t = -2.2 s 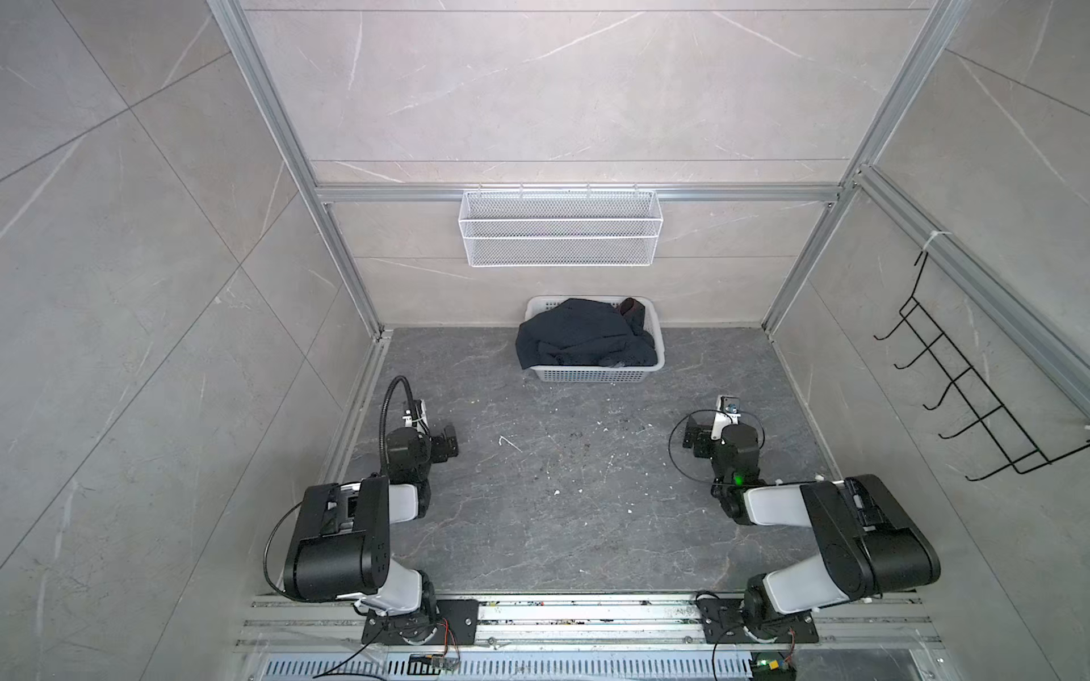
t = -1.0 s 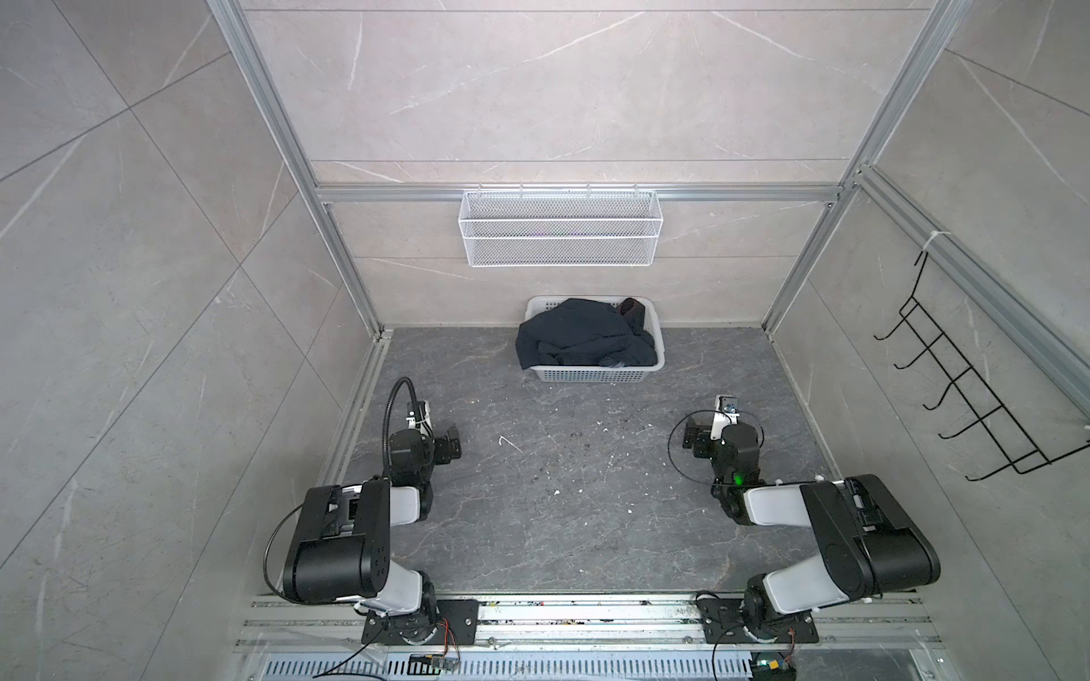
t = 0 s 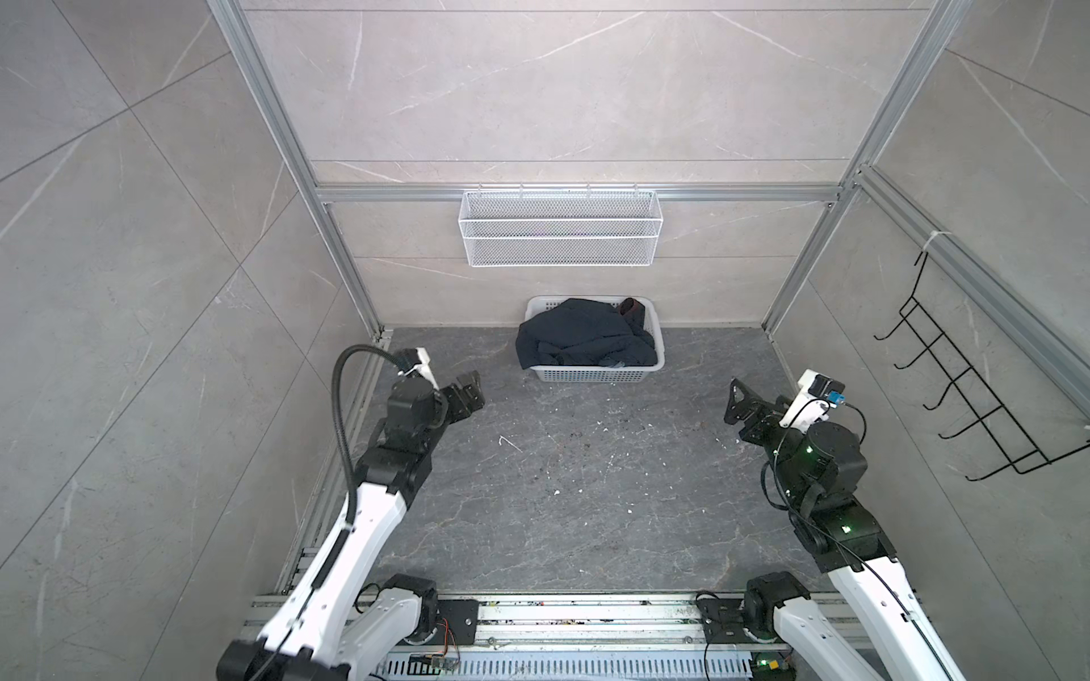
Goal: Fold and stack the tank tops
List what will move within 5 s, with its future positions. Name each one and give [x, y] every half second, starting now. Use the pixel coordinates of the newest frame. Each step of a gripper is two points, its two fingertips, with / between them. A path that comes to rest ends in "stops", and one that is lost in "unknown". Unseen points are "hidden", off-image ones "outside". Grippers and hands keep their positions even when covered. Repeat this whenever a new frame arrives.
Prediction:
white plastic laundry basket: [593, 339] [593, 339] [593, 339] [581, 339] [493, 344] [445, 346] [442, 347] [441, 347] [441, 347] [441, 347] [433, 345]
navy tank top with red trim: [586, 335] [586, 335] [587, 335] [578, 336] [493, 339] [446, 333] [444, 321] [504, 336] [605, 368] [604, 401] [577, 398]
left gripper: [473, 373]/[479, 376] [559, 342]/[563, 356] [587, 338]/[592, 348] [566, 350]/[571, 355] [477, 342]/[482, 346] [429, 304]/[434, 308] [423, 251]/[428, 256] [483, 245]/[487, 250] [586, 269]/[589, 274] [555, 334]/[560, 336] [509, 351]/[514, 353]
right gripper: [734, 380]/[739, 380] [704, 404]/[709, 404] [694, 416]/[699, 416] [687, 425]/[692, 423] [682, 426]/[687, 424] [680, 426]/[685, 424] [680, 426]/[685, 424] [682, 427]/[687, 425] stops

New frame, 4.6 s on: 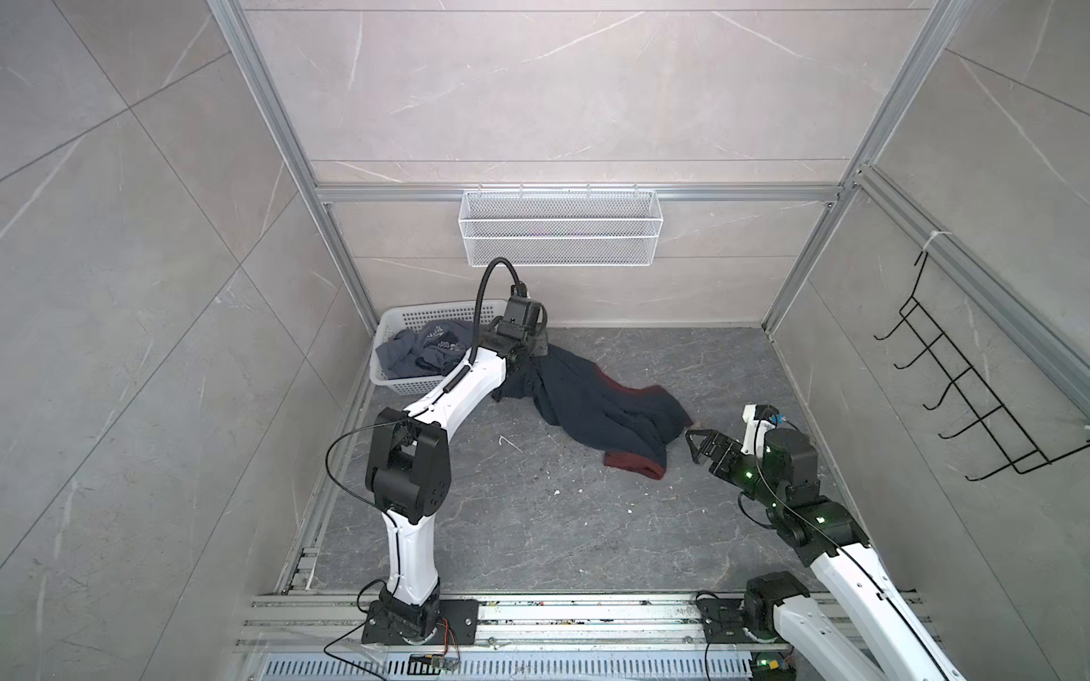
navy tank top with red trim: [596, 405] [572, 396] [567, 398] [558, 418] [552, 431] [552, 434] [553, 434] [550, 434] [560, 439] [597, 453] [611, 465]
left gripper: [540, 347]/[545, 349] [501, 352]/[506, 354] [523, 352]/[528, 354] [508, 411]/[508, 419] [497, 449]/[494, 462] [493, 457]/[489, 471] [488, 463]/[485, 475] [487, 469]/[485, 480] [487, 469]/[486, 480] [493, 465]/[491, 478] [512, 462]/[509, 475]
right gripper: [686, 432]/[690, 429] [685, 434]/[690, 431] [669, 444]/[674, 441] [627, 444]/[631, 448] [607, 443]/[610, 452] [624, 439]/[625, 449] [633, 433]/[635, 444] [611, 432]/[613, 445] [635, 429]/[636, 438] [698, 448]/[697, 457] [674, 463]/[670, 478]

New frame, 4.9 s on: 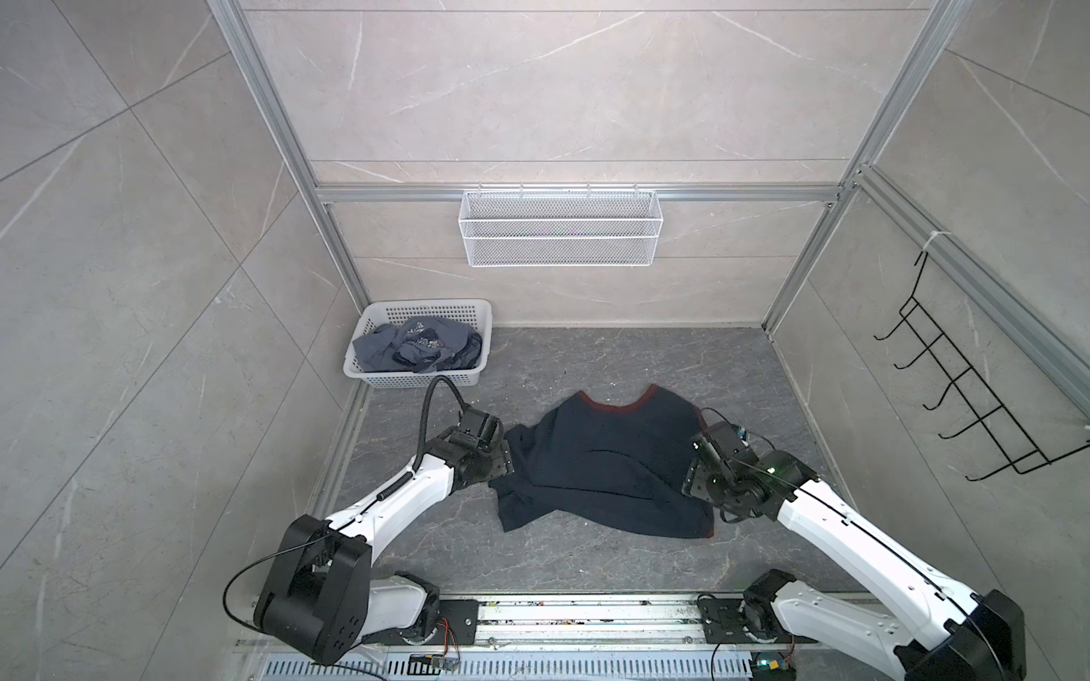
navy tank top with red trim: [610, 465] [615, 466] [617, 468] [618, 458] [605, 435] [598, 444] [596, 455] stops
right gripper: [690, 477]/[685, 492] [611, 407]/[613, 423] [578, 388]/[582, 398] [594, 367]/[598, 372] [664, 391]/[665, 397] [686, 441]/[684, 453] [689, 473]/[686, 489] stops

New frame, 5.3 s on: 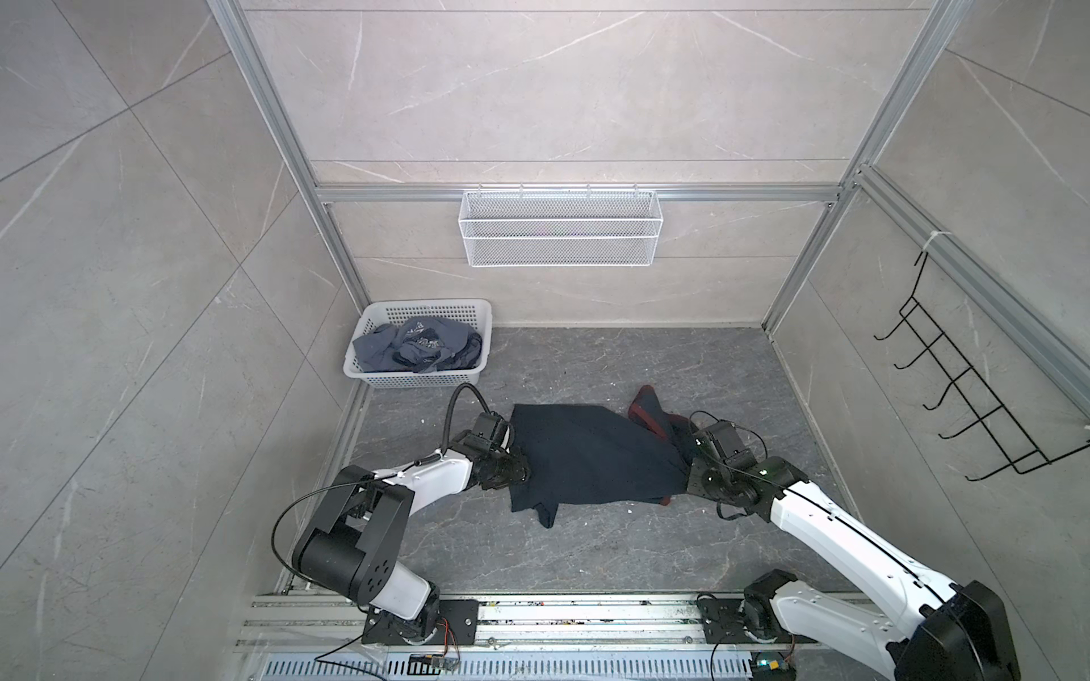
navy tank top with red trim: [599, 453] [599, 453] [599, 453] [640, 480] [659, 495] stops
left gripper: [526, 470]/[525, 477] [524, 467]/[522, 474] [521, 448]/[519, 455] [526, 431]/[526, 438] [538, 443]/[536, 453] [551, 461]/[546, 476] [556, 462]/[551, 479] [560, 466]/[554, 482] [558, 474]/[553, 485] stops
right gripper: [693, 475]/[690, 485] [693, 474]/[691, 482] [700, 453]/[698, 460] [729, 437]/[729, 444] [726, 444]/[724, 456] [711, 452]/[707, 472] [712, 441]/[708, 463] [712, 437]/[708, 455] stops

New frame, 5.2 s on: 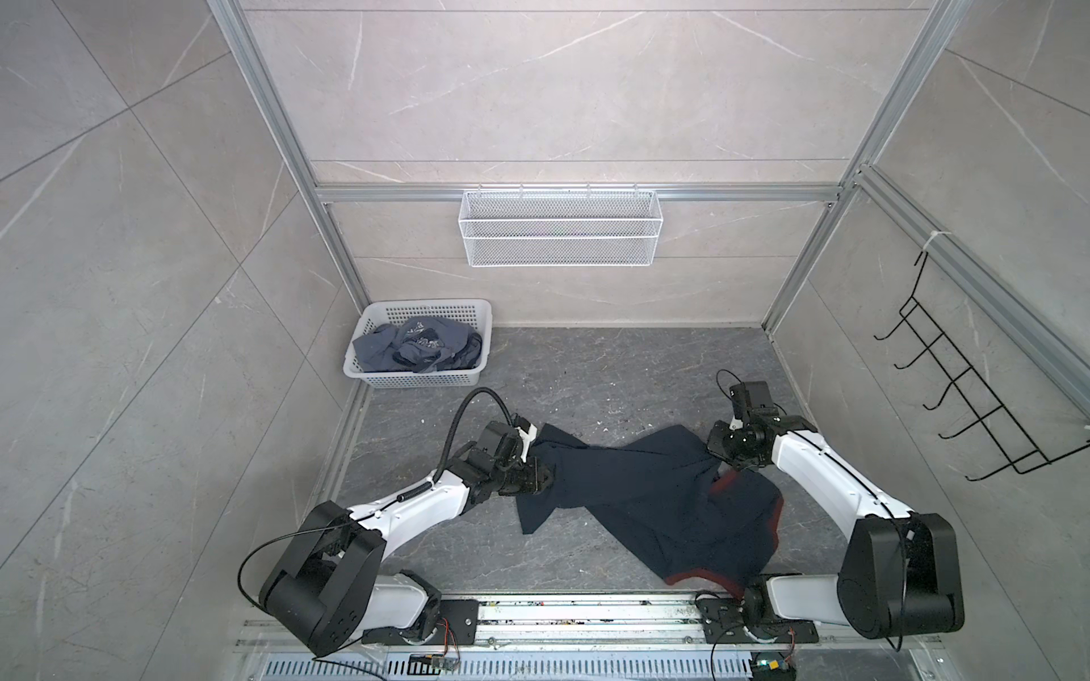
navy tank top with red trim: [663, 501] [663, 499] [663, 494] [663, 497] [654, 485] [637, 451] [629, 439] [620, 488] [611, 491] [611, 482] [611, 482]
left gripper: [550, 478]/[548, 484] [538, 468]/[536, 475] [519, 456]/[519, 463] [524, 471]/[524, 478] [510, 445]/[510, 451] [472, 389]/[472, 394] [423, 396]/[423, 402] [473, 380]/[473, 386] [510, 375]/[510, 380] [530, 384]/[530, 394] [557, 395]/[556, 411]
right gripper: [710, 441]/[708, 448] [715, 434]/[714, 441] [727, 417]/[726, 424] [718, 421]/[717, 428] [726, 406]/[726, 413] [781, 363]/[781, 371] [853, 333]/[851, 340] [766, 357]/[765, 363] [683, 374]/[683, 380] [689, 378]/[686, 391] [714, 385]/[706, 403]

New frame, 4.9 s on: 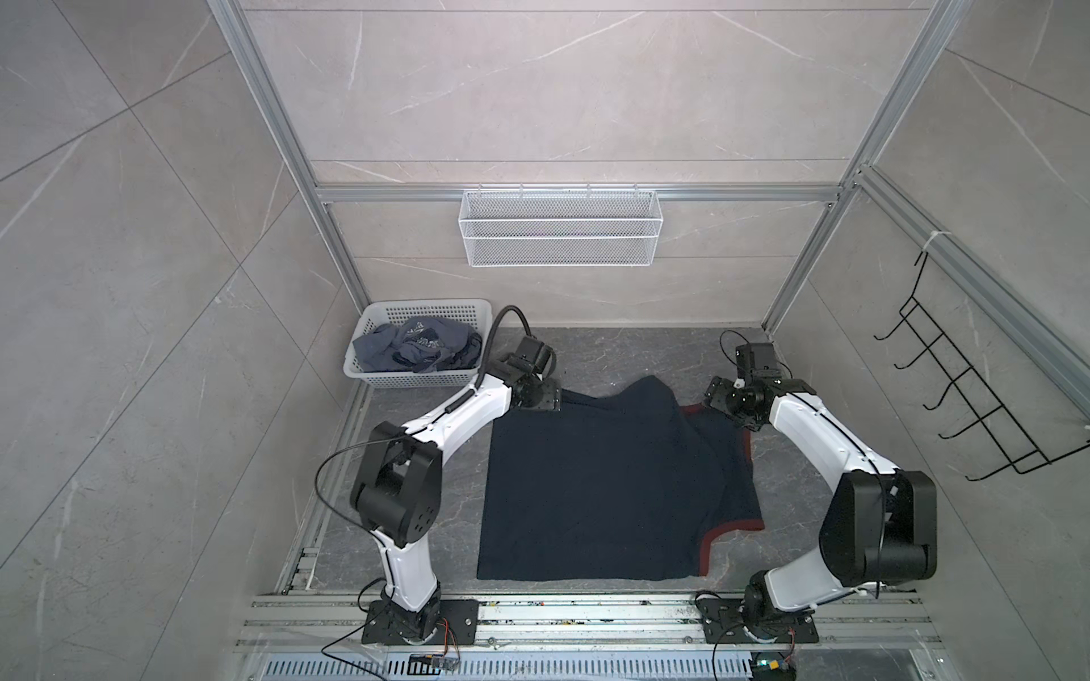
left gripper: [559, 392]/[559, 409] [547, 406]/[546, 422] [536, 404]/[537, 422] [543, 383]/[547, 402] [544, 382]/[546, 395] [546, 386]/[546, 396] [548, 411]/[548, 429] [551, 436]/[551, 462] [540, 463]/[542, 494] [533, 468]/[536, 498] [530, 464]/[534, 493]
right gripper: [714, 381]/[705, 402] [722, 396]/[716, 408] [742, 395]/[737, 407] [723, 375]/[711, 394] [675, 372]/[669, 384] [647, 374]/[645, 382] [699, 398]/[691, 410] [751, 423]/[738, 439] [762, 444]/[750, 461] [747, 448]/[739, 461] [731, 445]/[727, 452]

